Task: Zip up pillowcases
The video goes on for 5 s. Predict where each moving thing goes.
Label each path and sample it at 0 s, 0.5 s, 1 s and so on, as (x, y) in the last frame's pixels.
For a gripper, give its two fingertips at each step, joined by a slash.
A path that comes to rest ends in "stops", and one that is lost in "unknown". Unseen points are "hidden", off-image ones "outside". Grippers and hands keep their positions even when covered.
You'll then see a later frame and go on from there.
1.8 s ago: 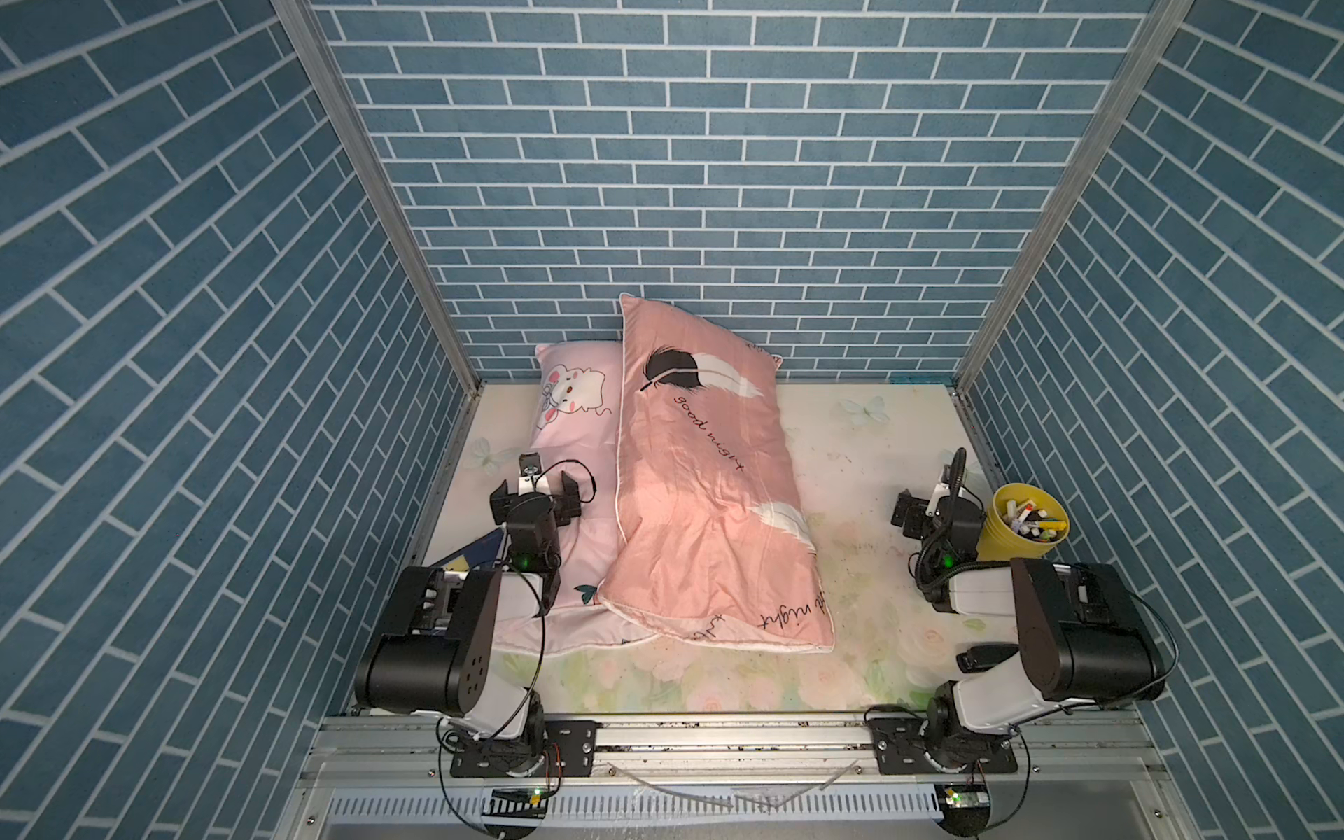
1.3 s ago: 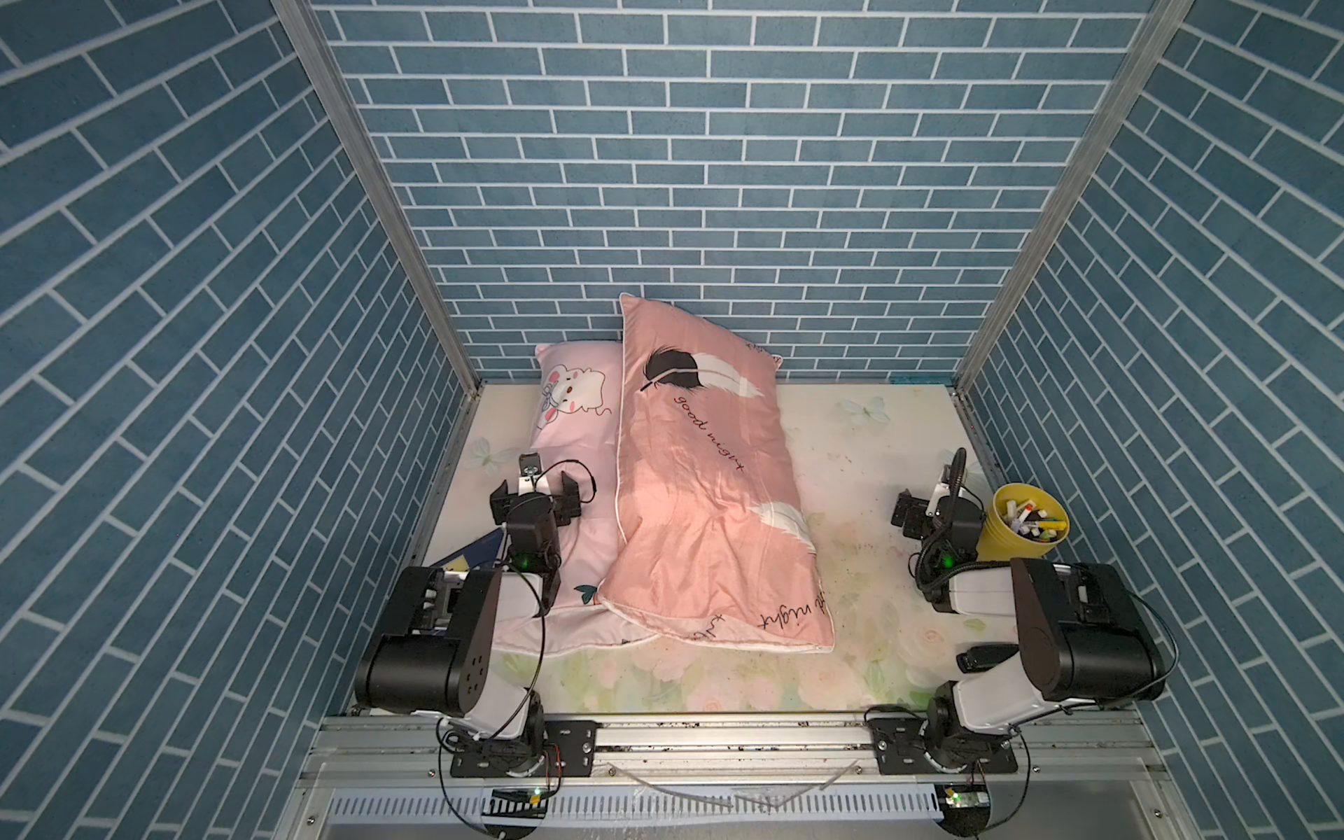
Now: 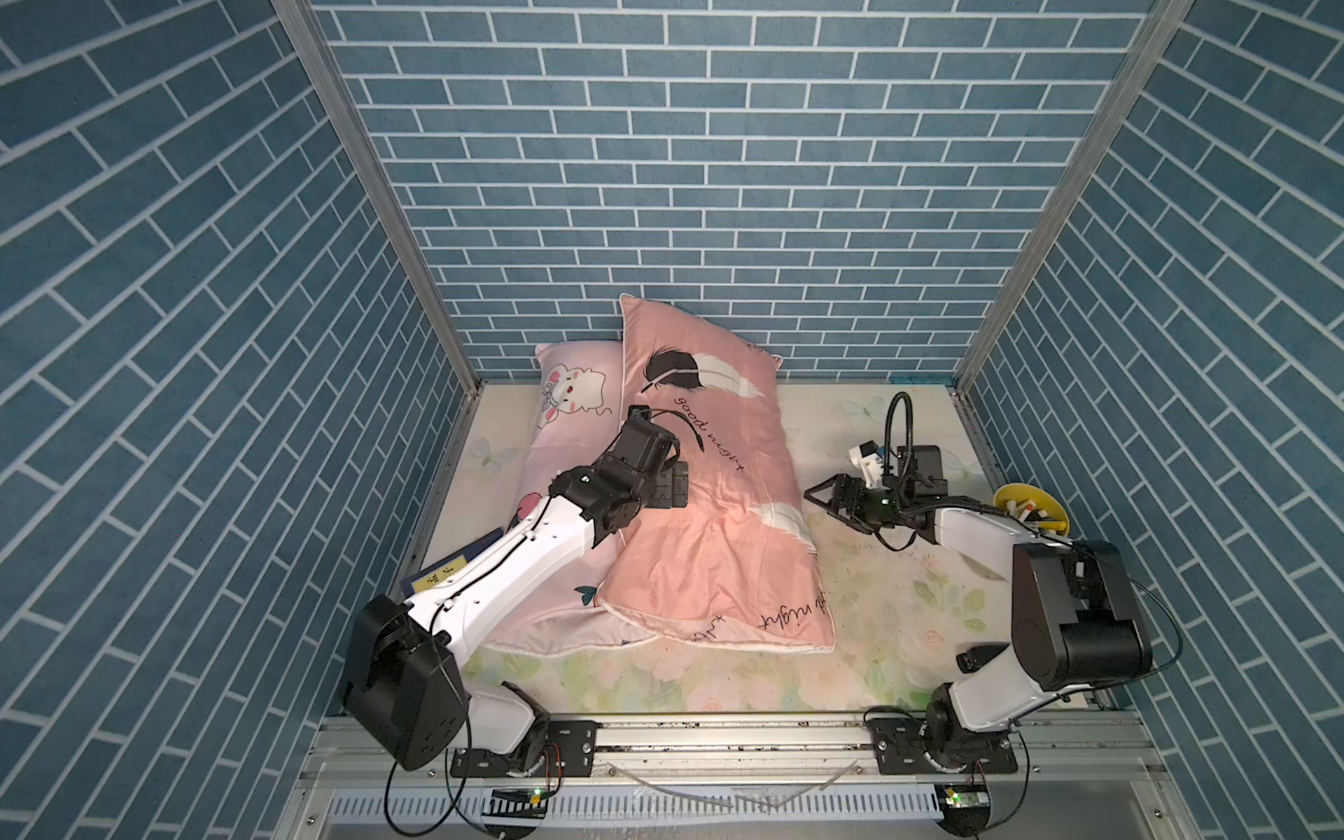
salmon feather-print pillow: (710, 483) (710, 485) (718, 482) (765, 477) (805, 482) (807, 486) (801, 486) stops
left gripper: (685, 500)/(685, 479) (680, 494)/(680, 481) (694, 489)/(694, 478) (748, 487)/(749, 477) (777, 500)/(779, 489) (764, 497)/(765, 486) (765, 485)/(766, 470) (827, 504)/(831, 484) (810, 487)/(811, 472) (800, 475)/(800, 462) (795, 469)/(795, 457)
right gripper: (804, 493)/(821, 508) (781, 495)/(804, 512) (791, 485)/(802, 493) (841, 463)/(845, 469) (873, 458)/(877, 464) (862, 466)/(876, 475) (851, 474)/(877, 489) (881, 496)/(898, 510) (898, 536)/(921, 556) (884, 549)/(918, 578) (875, 557)/(899, 578)

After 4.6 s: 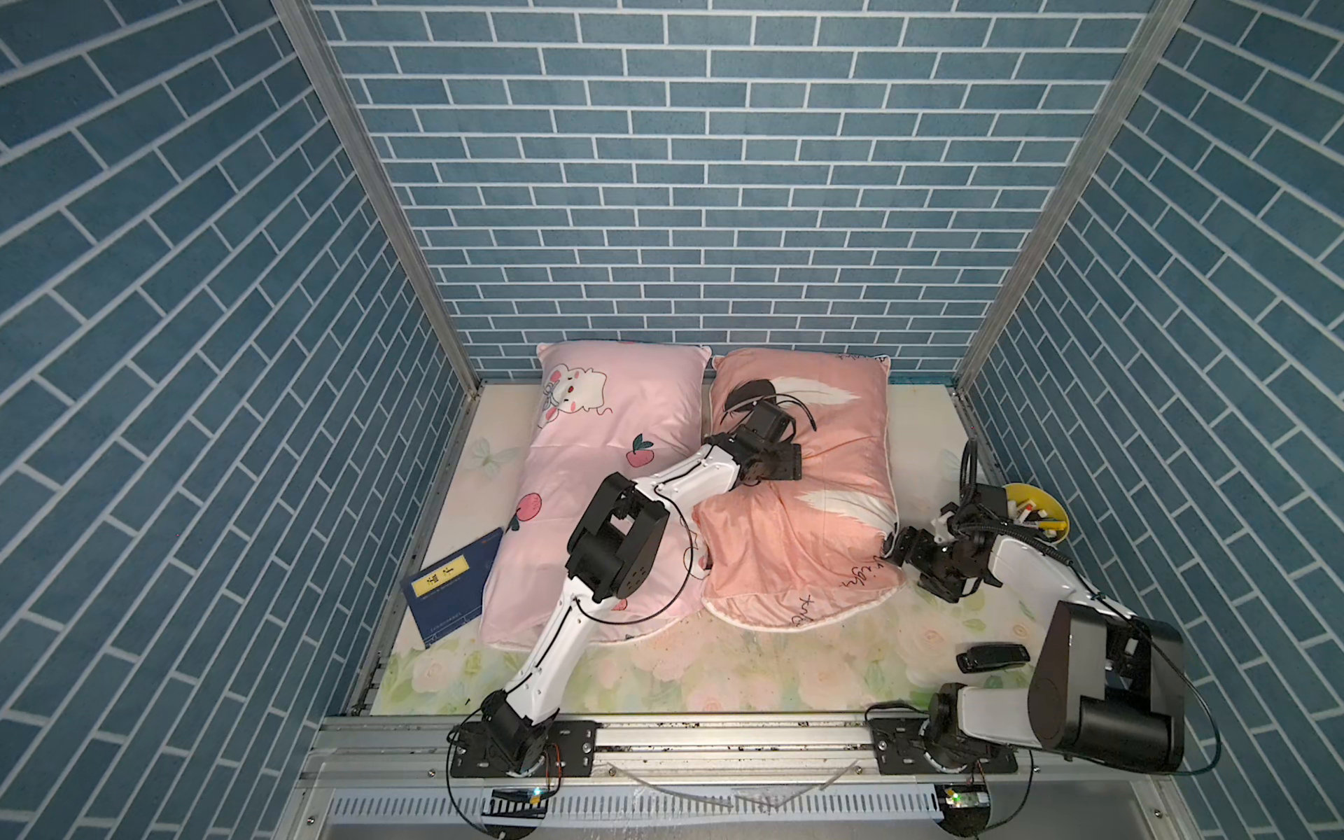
left gripper: (798, 472)/(798, 460) (794, 468)/(794, 456) (791, 465)/(791, 453) (788, 461)/(788, 449) (784, 456)/(784, 444) (781, 452)/(781, 440) (779, 449)/(779, 439) (779, 447)/(779, 437) (775, 445)/(775, 435) stops
right gripper: (880, 550)/(916, 582) (874, 559)/(895, 577) (871, 554)/(895, 573) (860, 540)/(884, 557) (840, 527)/(864, 543) (815, 531)/(844, 548) (820, 537)/(847, 553) (817, 514)/(840, 527) (797, 534)/(824, 547) (805, 546)/(818, 553) (811, 541)/(819, 546)

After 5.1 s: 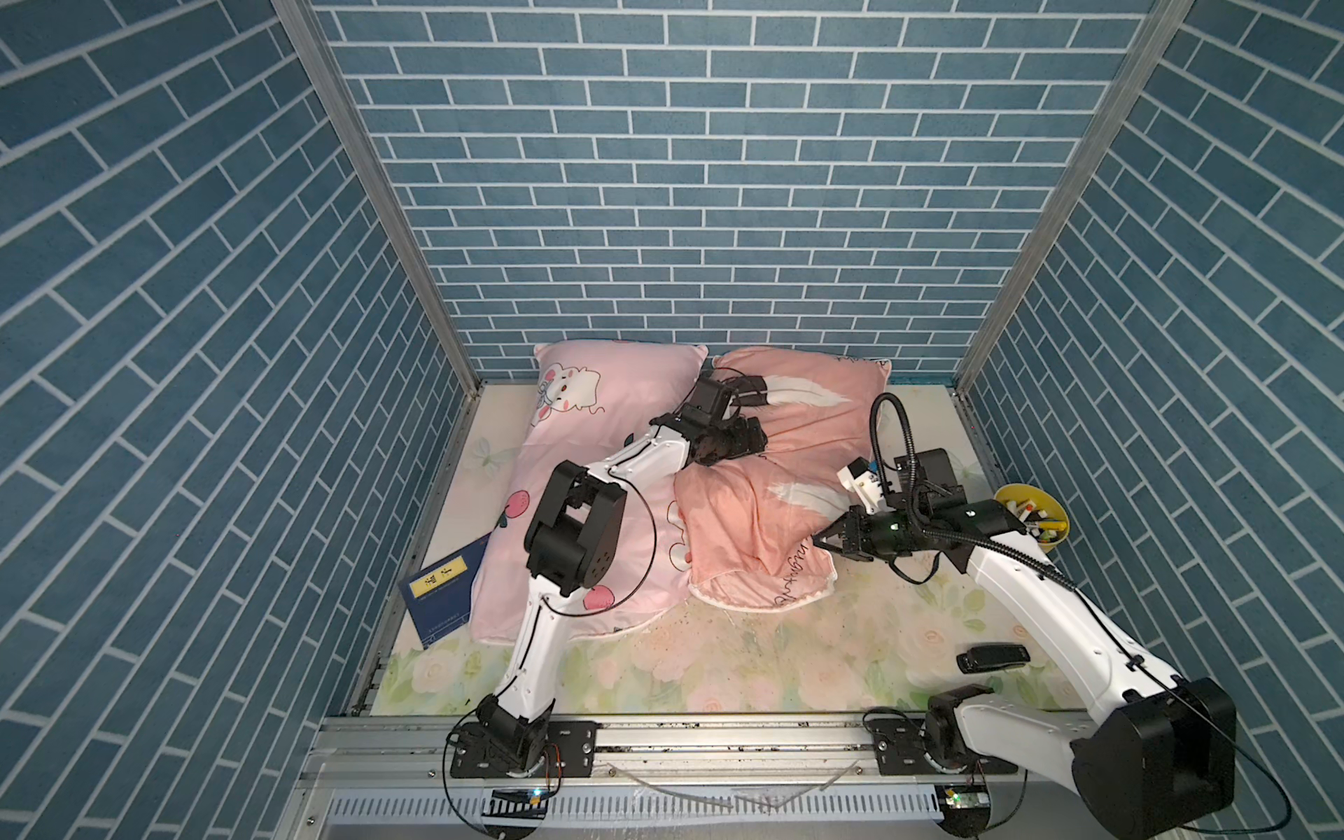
left gripper: (764, 445)/(764, 435) (754, 477)/(752, 468) (811, 533)/(808, 527) (822, 540)/(820, 533) (820, 550)/(818, 543) (812, 535)/(810, 529) stops
right gripper: (813, 540)/(819, 544) (825, 523)/(830, 527) (830, 531)/(832, 535) (832, 533)/(834, 538) (832, 538)/(834, 543) (829, 544)/(846, 559) (821, 548)/(840, 563) stops

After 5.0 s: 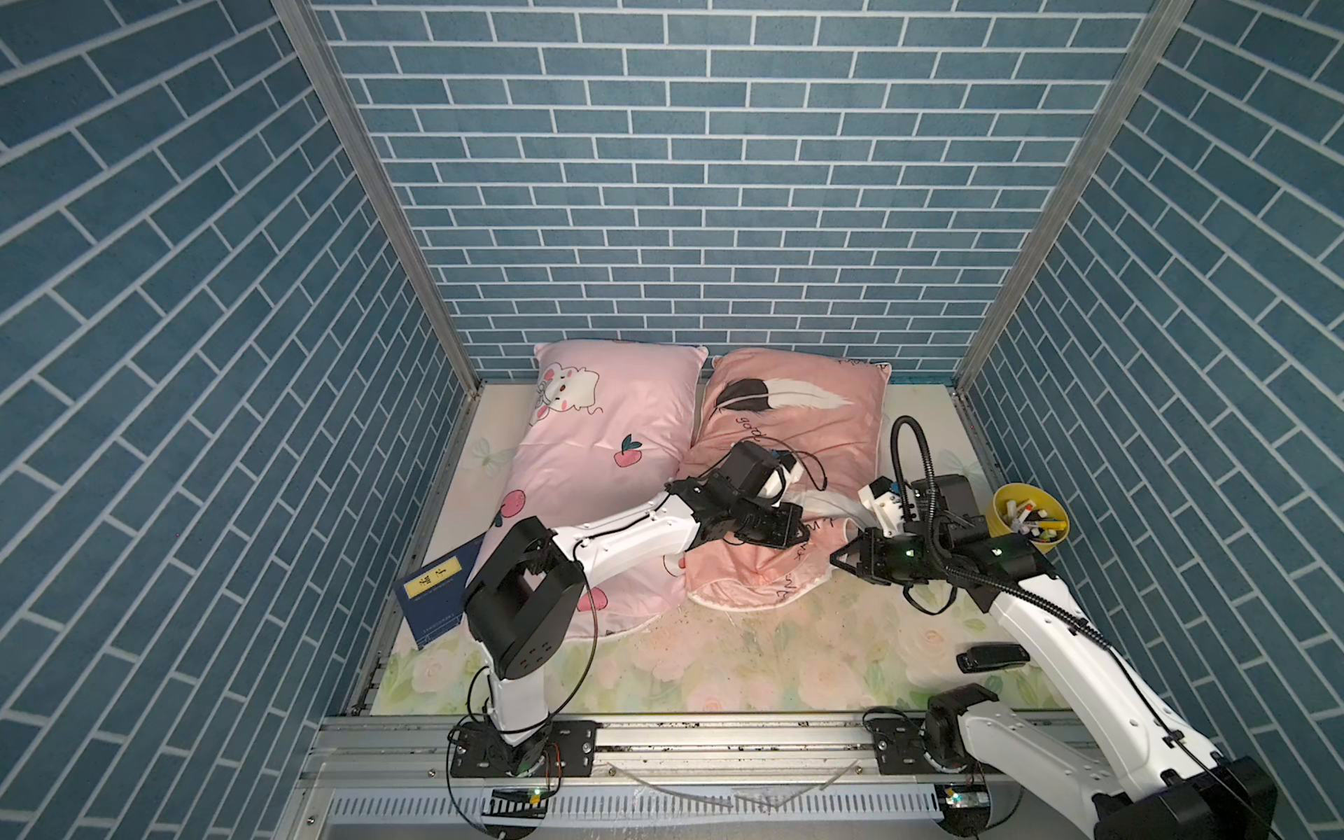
left gripper: (811, 538)/(809, 531) (811, 542)/(809, 535) (833, 535)/(833, 529) stops
right gripper: (830, 556)/(832, 561) (836, 550)/(838, 554) (838, 536)/(840, 540) stops

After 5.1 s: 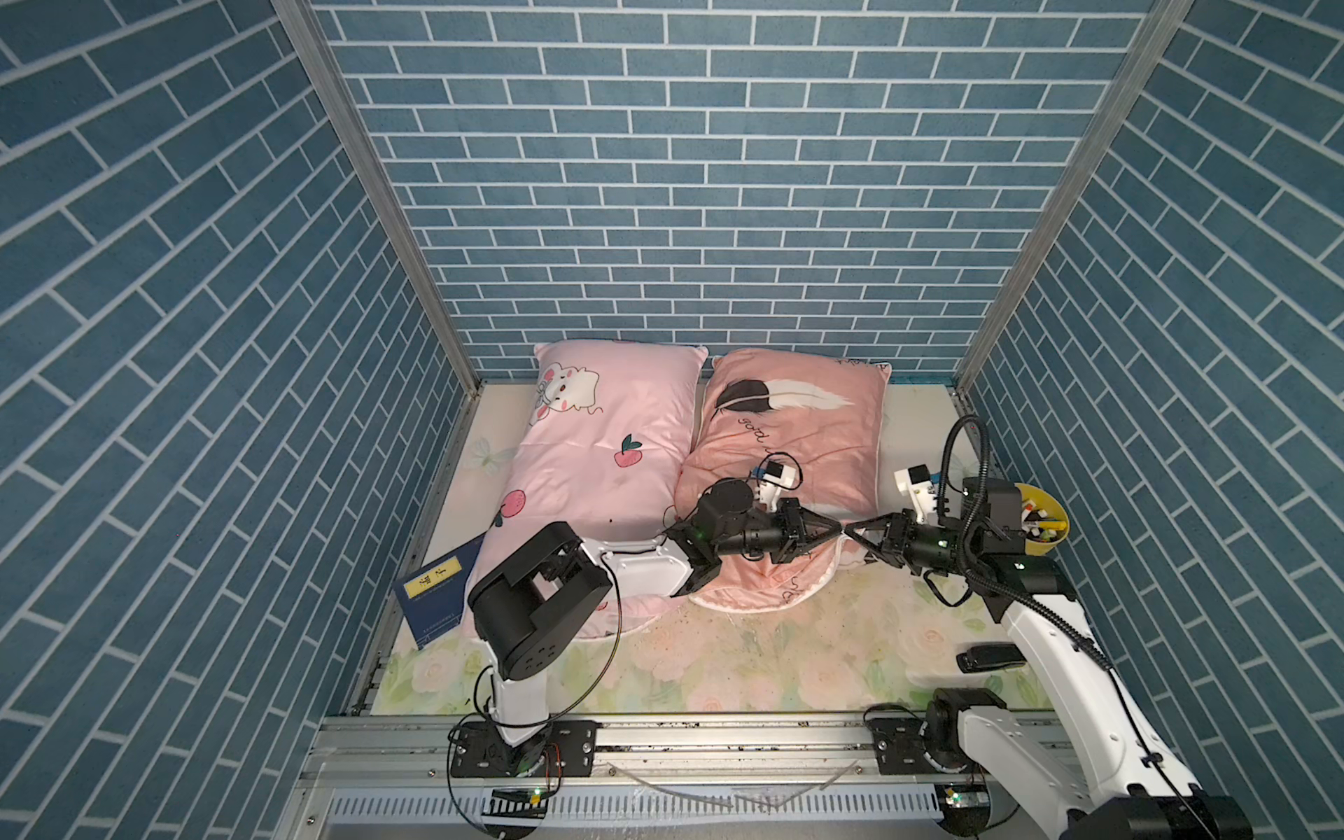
left gripper: (842, 531)/(842, 525) (838, 538)/(844, 525) (843, 531)/(842, 526) (842, 540)/(840, 535) (837, 555)/(835, 551) (845, 545)/(843, 538) (838, 550)/(835, 528) (842, 545)/(846, 532) (845, 542)/(846, 536) (846, 544)/(845, 540) (842, 556)/(840, 552)

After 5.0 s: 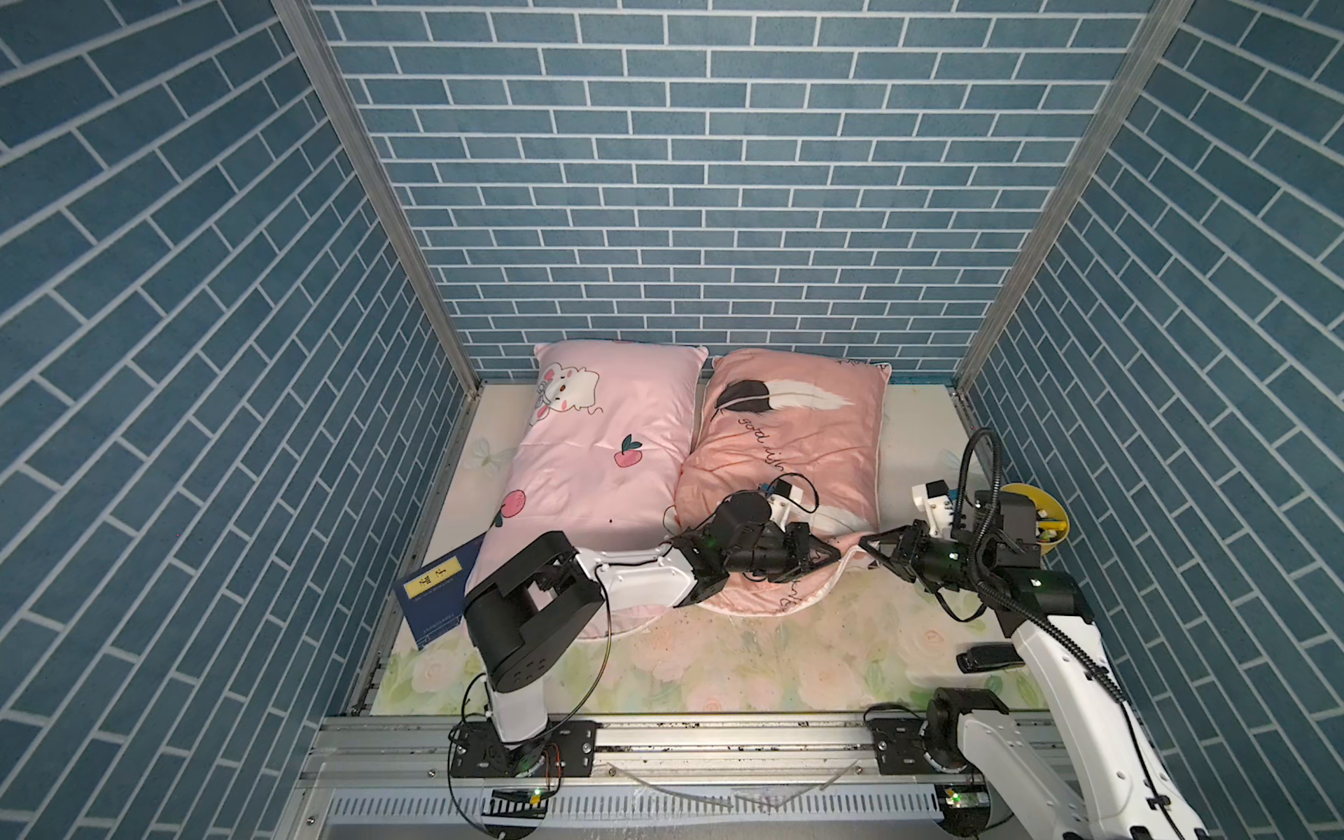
left gripper: (842, 556)/(840, 552) (832, 573)/(831, 568) (813, 587)/(811, 582) (796, 596)/(794, 590) (793, 597)/(791, 591) (804, 584)/(804, 577) (820, 537)/(818, 532) (816, 514)/(814, 508) stops
right gripper: (857, 540)/(859, 544) (869, 535)/(871, 539) (883, 528)/(885, 533) (894, 526)/(896, 530) (906, 522)/(908, 526) (909, 487)/(934, 514) (918, 476)/(947, 511) (923, 479)/(946, 513) (835, 536)/(861, 561) (804, 540)/(827, 562) (804, 540)/(827, 563)

